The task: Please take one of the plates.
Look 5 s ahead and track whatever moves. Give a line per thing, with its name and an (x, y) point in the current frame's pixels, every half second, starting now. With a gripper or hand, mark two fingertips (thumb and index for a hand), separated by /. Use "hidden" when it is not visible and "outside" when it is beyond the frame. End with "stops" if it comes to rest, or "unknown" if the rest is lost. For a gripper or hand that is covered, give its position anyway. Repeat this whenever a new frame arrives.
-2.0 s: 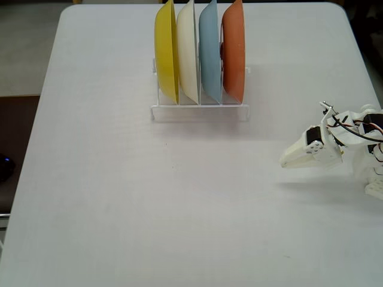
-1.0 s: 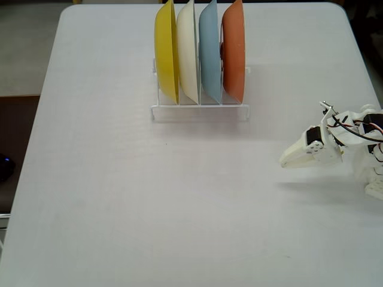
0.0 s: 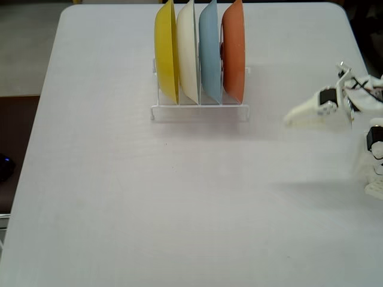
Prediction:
orange plate: (234, 51) (234, 51) (234, 51) (234, 51) (234, 51) (237, 48) (250, 29) (263, 10) (260, 35) (257, 60) (244, 86)
gripper: (282, 122)/(282, 122) (275, 62)/(274, 60) (267, 27)/(253, 19) (252, 23)/(235, 16) (241, 26)/(227, 20) (237, 26)/(235, 25) outside outside outside outside (287, 9)/(287, 9)

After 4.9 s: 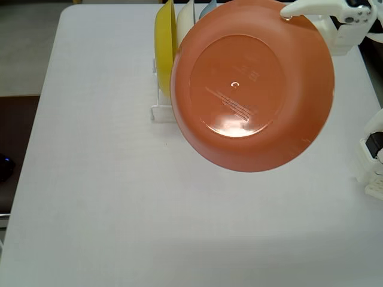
orange plate: (253, 85) (209, 91) (164, 103) (136, 114) (129, 114) (127, 111) (124, 108) (120, 105) (118, 106) stops
human hand: outside outside outside outside (48, 62)/(80, 81) (62, 75)/(82, 76) (67, 80)/(81, 70) (64, 77)/(78, 67) (62, 78)/(75, 67) stops
gripper: (283, 14)/(283, 13) (261, 18)/(262, 17) (204, 43)/(205, 43) (169, 57)/(169, 57) (161, 63)/(161, 63) (161, 60)/(161, 59) (162, 55)/(162, 54) (160, 60)/(170, 29) (182, 75)/(172, 45) (235, 65)/(228, 32) (259, 104)/(244, 77)

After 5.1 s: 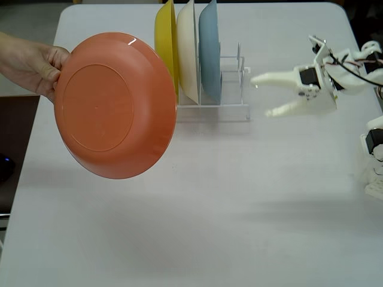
gripper: (263, 113)/(247, 88) (281, 147)/(258, 124) (282, 157)/(261, 133) (283, 157)/(263, 132) (280, 161)/(277, 158) (281, 161)/(281, 161) stops

